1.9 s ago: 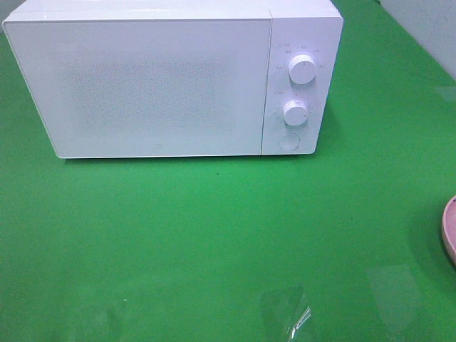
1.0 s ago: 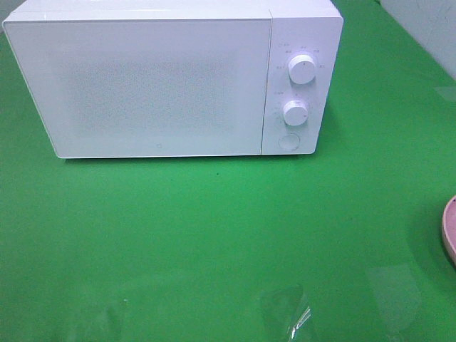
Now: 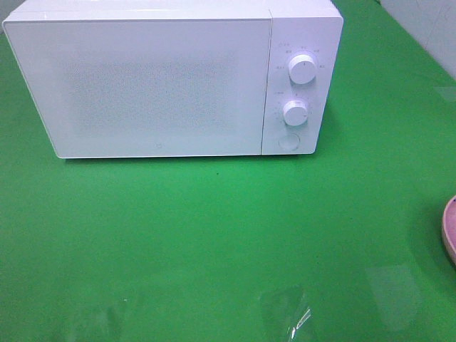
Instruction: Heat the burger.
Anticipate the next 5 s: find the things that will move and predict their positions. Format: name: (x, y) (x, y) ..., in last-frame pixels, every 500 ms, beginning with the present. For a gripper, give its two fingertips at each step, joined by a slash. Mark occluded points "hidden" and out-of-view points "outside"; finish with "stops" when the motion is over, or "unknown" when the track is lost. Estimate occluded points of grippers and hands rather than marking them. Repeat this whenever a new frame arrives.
black robot gripper: outside (442, 45)/(448, 45) (407, 46)/(415, 46) (363, 75)/(371, 75) (331, 110)/(339, 110) (303, 132)/(311, 132) (292, 130)/(299, 130) (291, 130)/(297, 132) (298, 140)/(300, 145) (301, 148)/(301, 154) (297, 149)/(297, 154)

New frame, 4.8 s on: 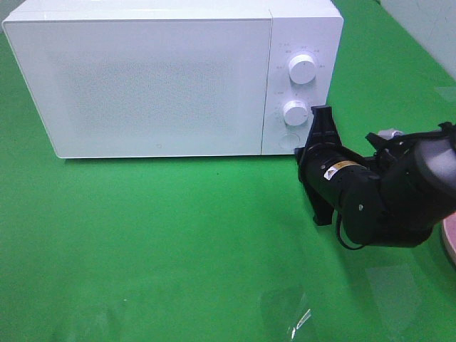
white microwave door: (145, 88) (145, 88) (145, 88) (145, 88) (144, 93) (129, 115) (93, 150) (83, 157) stops
black robot gripper: (299, 150)/(299, 156) (295, 146)/(295, 152) (290, 142)/(290, 147) (288, 140)/(288, 145) (287, 139)/(287, 144) (286, 138)/(286, 143) (286, 138)/(286, 143) (278, 138)/(278, 143) (275, 164)/(277, 169) (301, 184)/(309, 188) (328, 199)/(365, 194)

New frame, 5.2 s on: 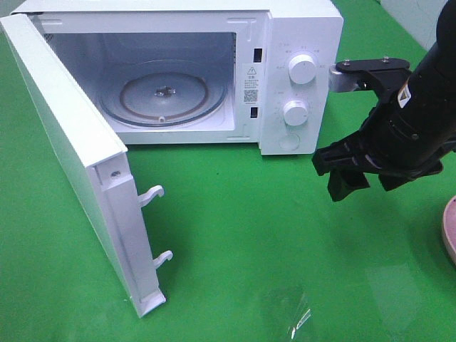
black robot gripper: (335, 200)/(388, 190) (384, 207)/(436, 201) (408, 220)/(455, 215) (415, 236)/(455, 232) (410, 253)/(455, 251) (427, 255)/(454, 254) (441, 255)/(452, 254) (452, 249)/(455, 248) (455, 245)/(455, 244) stops

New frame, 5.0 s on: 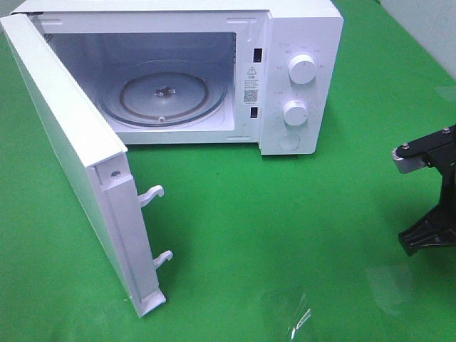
pink plate: hidden hidden hidden (455, 194) (455, 198) (426, 198) (376, 194) (335, 191) (310, 189) (278, 186) (259, 186)
burger with lettuce and cheese: hidden hidden hidden hidden (455, 187) (423, 180) (367, 169) (321, 162) (291, 161) (257, 160) (238, 161)
black robot gripper: (455, 244)/(455, 241) (449, 245)/(451, 241) (442, 246)/(446, 240) (439, 243)/(442, 236) (437, 245)/(440, 237) (419, 244)/(421, 236) (389, 242)/(391, 233) (366, 238)/(367, 228) (351, 231)/(353, 222) (330, 225)/(332, 216) (317, 221)/(320, 212)

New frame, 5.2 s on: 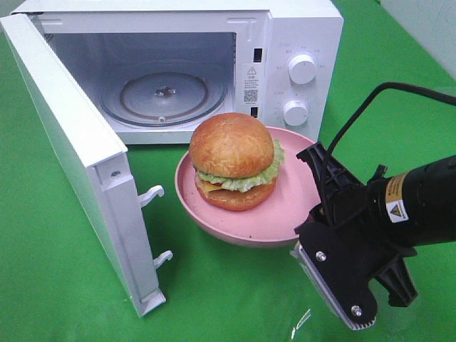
pink plate: (255, 186) (243, 159) (226, 143) (209, 140) (198, 134) (181, 126) (170, 118) (163, 110) (156, 103) (152, 97) (155, 93)
burger with lettuce and cheese: (234, 162) (222, 134) (206, 118) (189, 115) (179, 109) (164, 102) (155, 94) (149, 86) (142, 78) (140, 73) (142, 71)
black robot gripper: (316, 220)/(318, 211) (301, 188)/(303, 179) (283, 168)/(285, 159) (267, 164)/(269, 156) (252, 157)/(254, 148) (229, 146)/(231, 138) (213, 137)/(214, 129) (201, 128)/(202, 121) (190, 120)/(190, 113) (181, 114)/(181, 107) (180, 111)/(181, 104)

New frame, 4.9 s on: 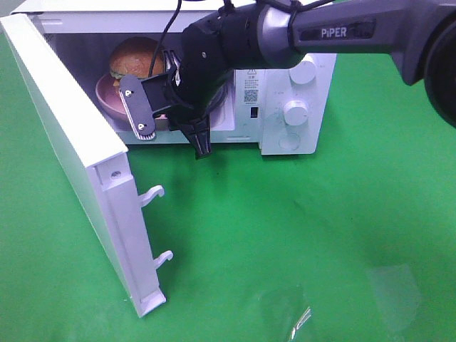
pink plate: (153, 94) (161, 91) (168, 88) (167, 88) (164, 89) stops
burger with lettuce and cheese: (140, 71) (148, 69) (157, 67) (156, 67) (154, 68) stops
black robot gripper: (180, 111)/(180, 104) (183, 109)/(183, 101) (187, 106)/(187, 99) (183, 110)/(183, 96) (179, 115)/(177, 93) (175, 122)/(173, 88) (187, 133)/(185, 80) (205, 140)/(203, 83) (214, 138)/(229, 83) (242, 141)/(272, 95) (315, 148)/(352, 110)

